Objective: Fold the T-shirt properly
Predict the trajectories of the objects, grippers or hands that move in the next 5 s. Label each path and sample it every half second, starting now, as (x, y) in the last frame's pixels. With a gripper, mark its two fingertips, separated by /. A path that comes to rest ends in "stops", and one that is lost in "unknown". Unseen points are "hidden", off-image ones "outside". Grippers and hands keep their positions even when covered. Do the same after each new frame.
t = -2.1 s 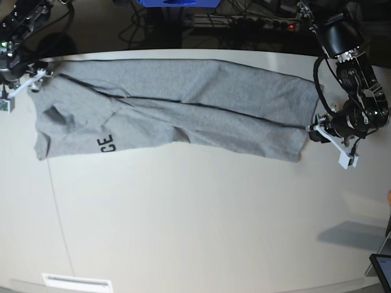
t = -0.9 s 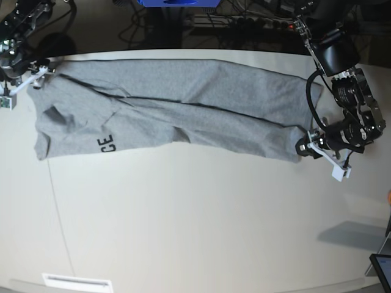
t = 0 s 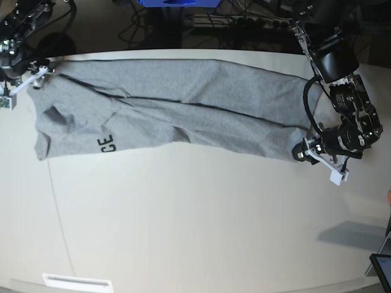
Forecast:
robot's left gripper: (300, 150)/(292, 153) (287, 151)/(287, 151) (299, 145)/(298, 145) (299, 127)/(299, 127) (303, 126)/(302, 126) (310, 126)/(308, 126) (314, 137)/(304, 135) (304, 127)/(304, 127) (303, 120)/(303, 120) (278, 127)/(277, 127) (283, 130)/(282, 130)
robot's right gripper: (37, 85)/(18, 81) (37, 85)/(18, 81) (37, 85)/(17, 81) (37, 86)/(17, 82) (37, 85)/(18, 81) (37, 85)/(18, 81) (38, 86)/(18, 81) (38, 85)/(18, 80) (46, 97)/(25, 97) (75, 116)/(67, 120) (64, 138)/(63, 138)

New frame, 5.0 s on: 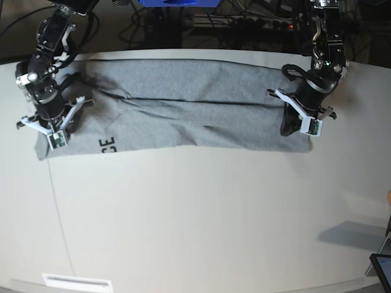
grey T-shirt: (173, 106) (173, 106) (173, 105) (173, 105) (175, 110) (175, 120) (175, 124) (175, 128) stops
robot's left gripper: (283, 130)/(282, 130) (292, 120)/(291, 120) (293, 125)/(293, 125) (278, 122)/(278, 122) (283, 122)/(283, 122) (283, 136)/(283, 136) (288, 142)/(287, 142) (291, 147)/(291, 147) (345, 132)/(344, 132) (354, 128)/(340, 129) (361, 134)/(349, 136)
robot's right gripper: (64, 138)/(63, 138) (64, 116)/(64, 117) (47, 126)/(46, 126) (61, 120)/(61, 120) (71, 122)/(70, 122) (57, 133)/(56, 133) (58, 139)/(57, 139) (47, 146)/(46, 146) (25, 138)/(25, 138) (24, 116)/(23, 116) (27, 107)/(27, 107)

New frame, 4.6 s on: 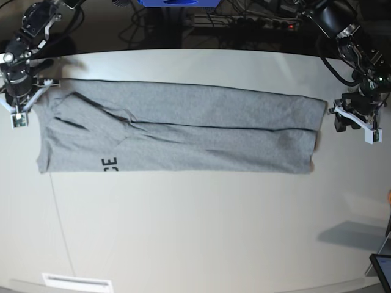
robot's left gripper: (349, 125)/(335, 127) (358, 131)/(347, 134) (353, 131)/(339, 139) (326, 141)/(310, 144) (323, 139)/(307, 143) (325, 140)/(309, 143) (324, 140)/(308, 143) (323, 145)/(307, 150) (312, 145)/(298, 150) (305, 143)/(296, 146) (304, 140)/(302, 141)
robot's right gripper: (24, 110)/(24, 110) (27, 107)/(27, 107) (28, 107)/(28, 107) (31, 104)/(30, 105) (36, 111)/(36, 112) (84, 124)/(84, 124) (92, 120)/(91, 120) stops

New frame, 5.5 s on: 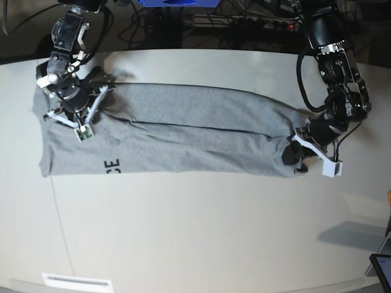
grey T-shirt: (171, 129) (159, 129) (148, 129) (143, 129) (138, 128) (134, 128) stops
robot's left gripper: (285, 158)/(283, 158) (256, 155)/(254, 155) (220, 151)/(218, 151) (196, 146)/(194, 146) (184, 141)/(182, 141) (166, 137)/(164, 138) (167, 142)/(165, 143) (159, 140)/(157, 140) (143, 154)/(136, 154) (192, 157)/(188, 155) (212, 149)/(212, 148)

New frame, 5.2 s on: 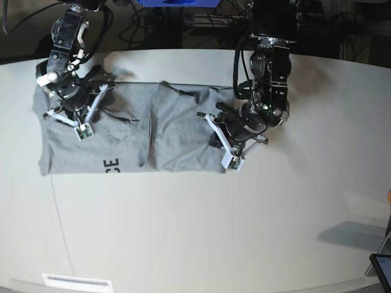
grey T-shirt: (132, 127) (133, 125) (133, 124) (152, 125) (179, 127) stops
robot's left gripper: (211, 139)/(211, 139) (230, 148)/(230, 147) (202, 137)/(201, 137) (235, 130)/(235, 130) (265, 139)/(265, 139) (290, 163)/(281, 162) (288, 165)/(279, 164) (281, 163)/(273, 161) stops
robot's right gripper: (92, 118)/(91, 118) (88, 115)/(88, 115) (93, 121)/(92, 121) (125, 114)/(125, 115) (175, 99)/(174, 100) (197, 85)/(188, 98) (211, 76)/(196, 97) (211, 81)/(196, 102) (198, 91)/(179, 108) (200, 88)/(183, 104) (202, 90)/(185, 105)

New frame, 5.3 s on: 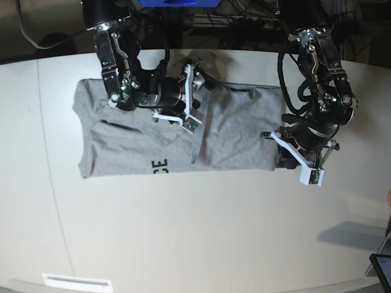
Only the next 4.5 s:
robot's right gripper: (210, 87)/(195, 104) (209, 89)/(194, 106) (213, 84)/(199, 102) (207, 91)/(204, 95) (204, 90)/(203, 91) (202, 92)/(201, 93) (194, 93)/(194, 94) (191, 95)/(190, 95) (184, 96)/(178, 101) (189, 108)/(170, 126)

